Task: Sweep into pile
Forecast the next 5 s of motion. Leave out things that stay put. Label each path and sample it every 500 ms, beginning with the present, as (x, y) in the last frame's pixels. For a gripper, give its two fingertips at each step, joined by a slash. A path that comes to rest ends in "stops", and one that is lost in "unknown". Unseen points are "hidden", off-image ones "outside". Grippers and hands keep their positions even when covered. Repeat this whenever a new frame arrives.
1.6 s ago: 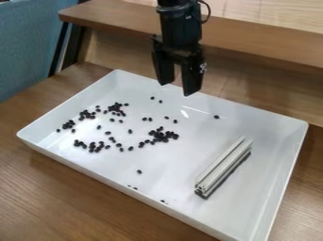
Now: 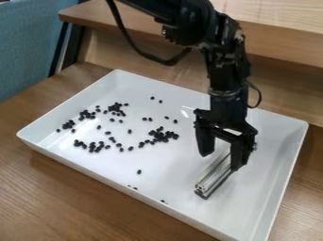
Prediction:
silver aluminum bar: (224, 167) (224, 166) (222, 165) (205, 154) (179, 139) (141, 135) (110, 130) (99, 120) (97, 114) (102, 117) (109, 121)
black beans: (119, 130) (119, 130) (119, 130) (118, 129) (118, 129) (107, 126) (96, 123) (90, 120) (87, 118) stops
black robot gripper: (206, 154)/(237, 169) (215, 164)/(237, 176) (216, 164)/(231, 174) (198, 152)/(213, 162) (172, 135)/(186, 143) (134, 132)/(149, 140) (102, 127)/(116, 135) (91, 117)/(104, 126) (91, 111)/(102, 120) (95, 107)/(110, 115) (102, 100)/(124, 108)

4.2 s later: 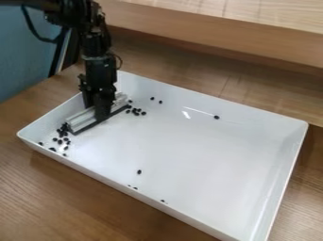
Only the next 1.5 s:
silver aluminum bar: (97, 114) (105, 118) (109, 121) (109, 121)
black robot gripper: (91, 111)/(102, 120) (98, 104)/(116, 112) (110, 98)/(132, 106) (130, 94)/(151, 102)

